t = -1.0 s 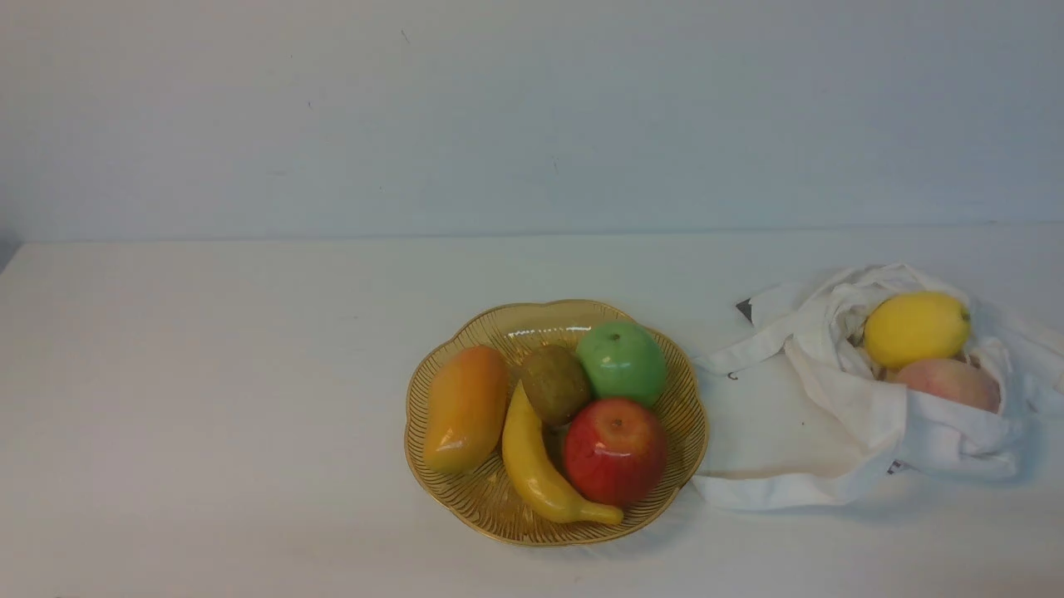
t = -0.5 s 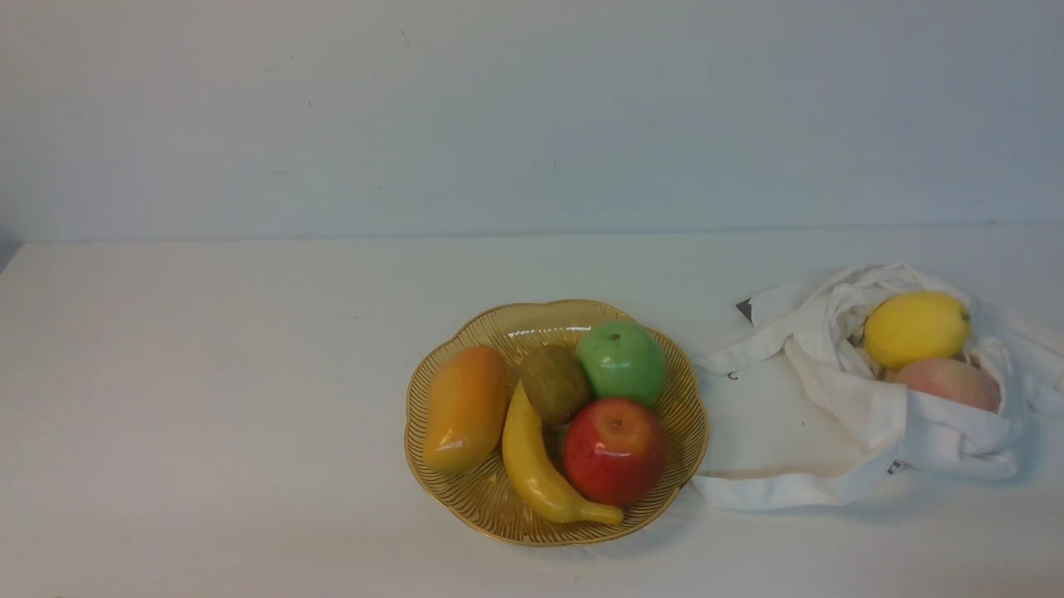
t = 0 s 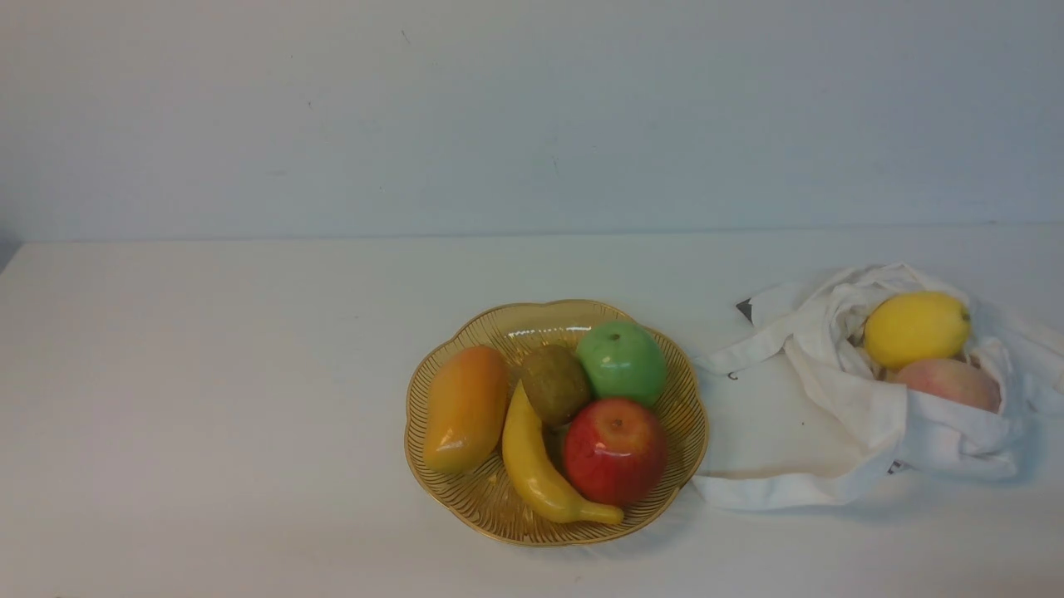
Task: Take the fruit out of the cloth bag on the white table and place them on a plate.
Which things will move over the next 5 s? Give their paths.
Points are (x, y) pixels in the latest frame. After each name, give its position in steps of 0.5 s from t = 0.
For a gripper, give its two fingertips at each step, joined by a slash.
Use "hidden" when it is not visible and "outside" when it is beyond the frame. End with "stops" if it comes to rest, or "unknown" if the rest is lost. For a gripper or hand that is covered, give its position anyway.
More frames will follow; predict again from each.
yellow lemon: (916, 331) (916, 331) (916, 331) (916, 331) (916, 331) (916, 331) (916, 331) (916, 331) (917, 321) (922, 271) (748, 313)
robot's right gripper: outside outside outside outside outside (973, 280)/(1007, 287) (907, 292)/(983, 311) (912, 284)/(982, 300) (901, 327)/(957, 340) (924, 295)/(983, 308) (760, 231)/(807, 231)

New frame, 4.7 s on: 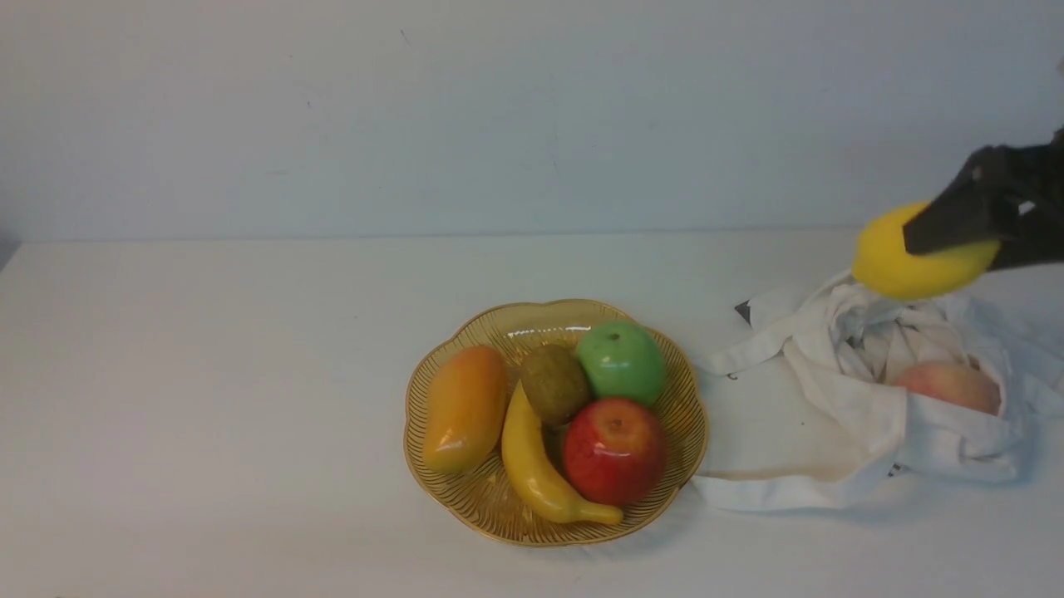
yellow lemon: (924, 251) (631, 355) (511, 419) (503, 451) (490, 475) stops
robot's right gripper: (913, 242)/(967, 256) (613, 301)/(662, 287) (501, 446)/(551, 423) (497, 445)/(551, 422) (494, 436)/(552, 411) (663, 140)/(665, 139) outside outside outside outside outside

